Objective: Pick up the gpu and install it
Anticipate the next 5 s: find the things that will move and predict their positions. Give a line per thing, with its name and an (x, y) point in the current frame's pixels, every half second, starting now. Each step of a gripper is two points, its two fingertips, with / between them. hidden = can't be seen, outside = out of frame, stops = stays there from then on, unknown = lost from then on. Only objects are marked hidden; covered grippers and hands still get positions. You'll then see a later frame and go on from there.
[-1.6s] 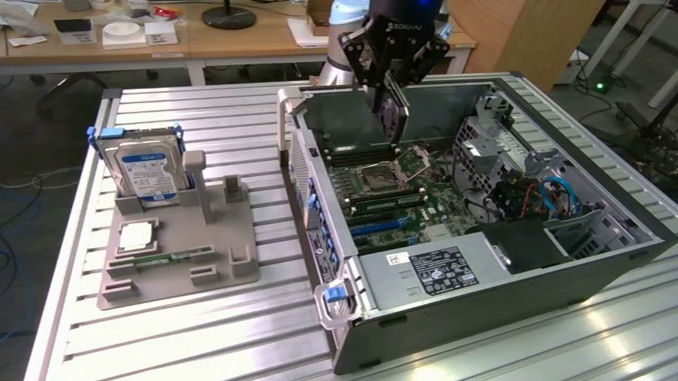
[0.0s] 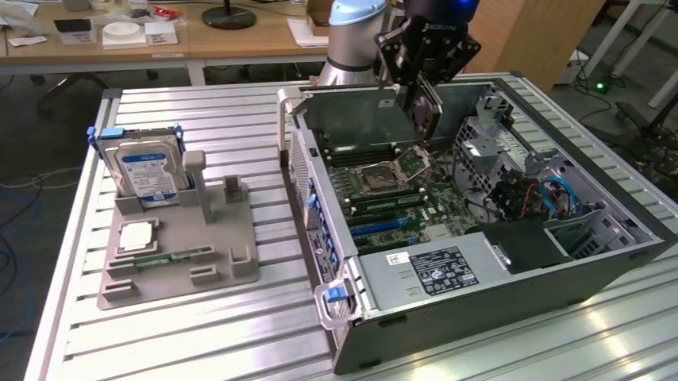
graphics card: (420, 99) (429, 99) (436, 99) (443, 98) (446, 98) stops
gripper: (415, 105)/(403, 105) (423, 104)/(411, 105) (430, 104)/(418, 104) (436, 103)/(424, 104) (440, 103)/(429, 104) (442, 103)/(430, 104) stops

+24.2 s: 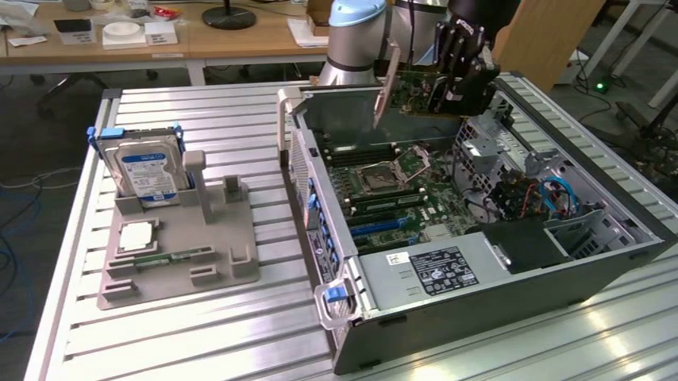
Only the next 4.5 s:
graphics card: (439, 92) (440, 93) (441, 94) (441, 96) (440, 98) (439, 101) (438, 104) (437, 108) (435, 112) (434, 116)
gripper: (438, 103)/(442, 111) (438, 104)/(444, 112) (441, 105)/(446, 113) (442, 106)/(447, 114) (440, 108)/(446, 116) (439, 112)/(445, 119) (437, 116)/(443, 124) (435, 121)/(441, 129) (434, 126)/(439, 134) (434, 128)/(440, 136)

